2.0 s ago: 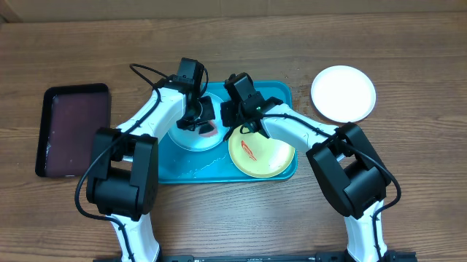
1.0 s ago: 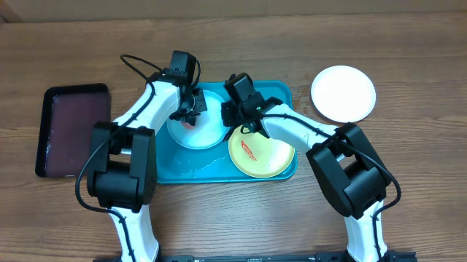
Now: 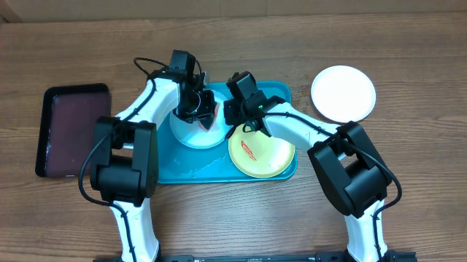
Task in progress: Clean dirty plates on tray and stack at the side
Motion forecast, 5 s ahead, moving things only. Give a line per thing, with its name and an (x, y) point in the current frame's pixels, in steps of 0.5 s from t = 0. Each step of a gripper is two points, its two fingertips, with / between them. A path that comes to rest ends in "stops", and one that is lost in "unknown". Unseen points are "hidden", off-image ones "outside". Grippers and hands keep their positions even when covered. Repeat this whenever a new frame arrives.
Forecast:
light blue plate: (200, 119) (193, 125) (189, 112) (186, 94) (202, 87) (212, 80) (220, 72) (220, 75) (204, 104) (195, 118) (193, 122)
pink and dark sponge: (209, 119) (178, 133) (136, 128) (91, 119) (86, 130) (85, 131) (86, 131) (89, 126) (119, 114) (168, 120) (182, 131)
robot's left gripper: (209, 116)/(210, 116) (165, 130)/(165, 130) (148, 109)/(148, 109) (80, 108)/(80, 108) (73, 124)/(73, 123) (75, 122)/(75, 122) (76, 122)/(76, 122) (75, 121)/(76, 120) (110, 105)/(110, 104) (169, 110)/(169, 110) (194, 123)/(194, 123)
robot's right gripper: (232, 110)/(232, 110) (224, 116)/(224, 116) (228, 113)/(228, 113) (217, 74)/(217, 74) (213, 66)/(213, 66) (212, 58)/(212, 58) (234, 70)/(234, 70) (260, 63)/(260, 63) (233, 99)/(233, 99) (221, 109)/(221, 109) (222, 110)/(222, 110)

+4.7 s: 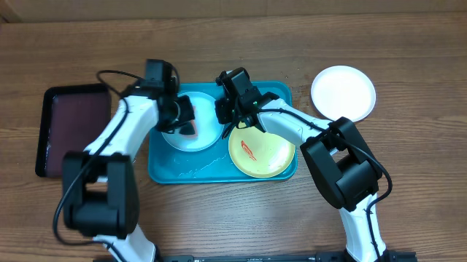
light blue plate: (192, 122) (193, 122) (192, 122) (195, 122) (192, 124) (187, 122) (191, 116) (192, 121) (190, 119) (188, 117) (191, 104)
pink and dark sponge: (188, 129) (178, 133) (180, 125) (197, 123) (205, 132) (178, 130) (176, 119) (193, 123) (151, 124) (109, 126) (84, 127)
robot's left gripper: (186, 118)/(186, 118) (185, 124)/(185, 124) (180, 112)/(180, 112) (199, 116)/(199, 116) (208, 131)/(208, 131) (160, 132)/(160, 132) (182, 111)/(182, 111) (194, 119)/(195, 118) (164, 127)/(164, 127) (95, 103)/(95, 103) (73, 116)/(73, 116)
robot's right gripper: (221, 109)/(221, 109) (222, 110)/(222, 110) (221, 110)/(221, 110) (224, 108)/(224, 108) (222, 111)/(222, 111) (216, 115)/(216, 115) (222, 109)/(222, 109) (222, 110)/(222, 110) (222, 110)/(222, 110) (221, 110)/(221, 110) (204, 76)/(204, 76)

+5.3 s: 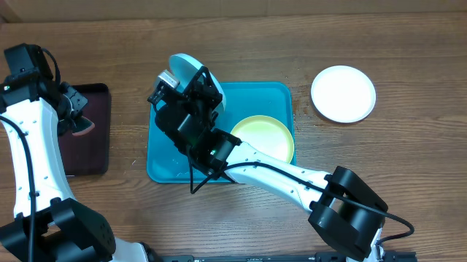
light blue plate: (197, 84) (213, 96) (261, 73) (334, 82) (343, 93) stops
yellow plate: (260, 147) (260, 147) (260, 147) (260, 147) (260, 147) (260, 147) (260, 147) (260, 147) (260, 147) (257, 147) (245, 148)
pink and dark sponge: (83, 127) (84, 126) (86, 127) (91, 131) (93, 129) (94, 129) (110, 122) (126, 115) (136, 112) (142, 111) (142, 111)
robot's left gripper: (73, 116)/(73, 116) (74, 116)/(74, 116) (75, 116)/(76, 116) (82, 121)/(82, 120) (83, 120)/(84, 119) (85, 119)/(85, 119) (89, 117)/(89, 117) (117, 106)/(117, 106) (136, 99)/(137, 99) stops
robot's right gripper: (208, 71)/(208, 71) (226, 78)/(226, 78) (306, 66)/(306, 66) (379, 89)/(379, 89) (373, 96)/(383, 103) (323, 86)/(337, 93) (263, 98)/(283, 97) (250, 114)/(266, 110) (263, 125)/(281, 118) (272, 135)/(280, 131) (266, 135)/(282, 134)

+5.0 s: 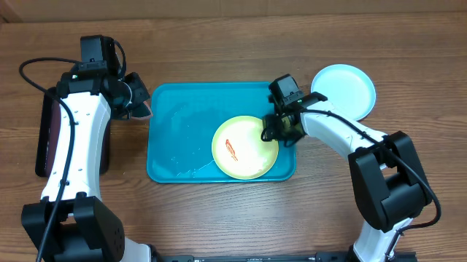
yellow plate: (245, 148) (247, 147) (237, 140) (227, 134) (223, 124) (216, 124) stops
pink and dark sponge: (142, 111) (142, 110) (158, 106) (174, 101) (202, 107) (217, 121) (213, 131) (200, 125) (209, 126) (205, 132) (202, 126)
robot's left gripper: (138, 99)/(138, 99) (138, 99)/(138, 99) (144, 97)/(144, 97) (169, 94)/(170, 94) (203, 106)/(203, 106) (219, 112)/(219, 112) (208, 122)/(208, 122) (192, 119)/(192, 119) (212, 119)/(212, 119) (192, 129)/(192, 129) (211, 116)/(212, 116)
robot's right gripper: (266, 135)/(282, 134) (277, 145)/(285, 146) (267, 133)/(269, 133) (253, 124)/(259, 125) (257, 126)/(257, 126) (248, 124)/(248, 124) stops

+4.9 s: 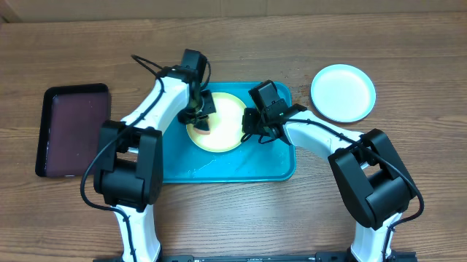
yellow plate: (217, 122) (218, 123) (218, 124) (218, 122) (219, 123) (219, 122) (220, 122) (220, 122) (220, 122) (212, 109) (217, 103)
pink and dark sponge: (201, 126) (202, 129) (203, 131) (217, 119) (214, 136) (203, 127) (215, 121) (231, 127) (185, 107) (139, 115) (139, 115)
robot's left gripper: (204, 116)/(204, 116) (230, 124)/(230, 123) (204, 127)/(205, 127) (224, 108)/(224, 108) (221, 131)/(221, 131) (204, 112)/(204, 112) (220, 112)/(220, 112) (234, 122)/(234, 122) (182, 102)/(182, 102) (134, 103)/(135, 103) (134, 104)/(134, 104)
robot's right gripper: (250, 123)/(251, 123) (251, 123)/(251, 123) (251, 123)/(251, 123) (251, 123)/(251, 123) (252, 123)/(252, 123) (252, 123)/(252, 123) (253, 123)/(253, 123) (253, 123)/(253, 123) (253, 122)/(253, 122) (244, 97)/(244, 97) (244, 81)/(244, 81)

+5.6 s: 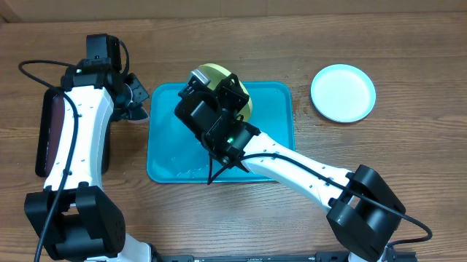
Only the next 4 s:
yellow plate: (223, 95) (225, 95) (237, 98) (237, 96) (302, 66) (342, 73) (344, 85) (343, 90) (343, 92)
pink and dark sponge: (139, 115) (139, 115) (139, 115) (139, 115) (139, 115) (139, 115) (137, 114) (129, 111) (101, 120)
robot's left gripper: (134, 104)/(134, 104) (134, 104)/(134, 104) (134, 104)/(134, 104) (134, 104)/(134, 104) (134, 104)/(134, 104) (134, 104)/(134, 104) (134, 104)/(134, 104) (131, 99)/(131, 99) (93, 111)/(93, 111)
robot's right gripper: (237, 78)/(237, 78) (238, 78)/(238, 78) (258, 81)/(258, 81) (263, 79)/(263, 79) (336, 78)/(336, 78) (374, 87)/(374, 87) (366, 92)/(381, 102) (343, 95)/(362, 108) (285, 91)/(309, 96)

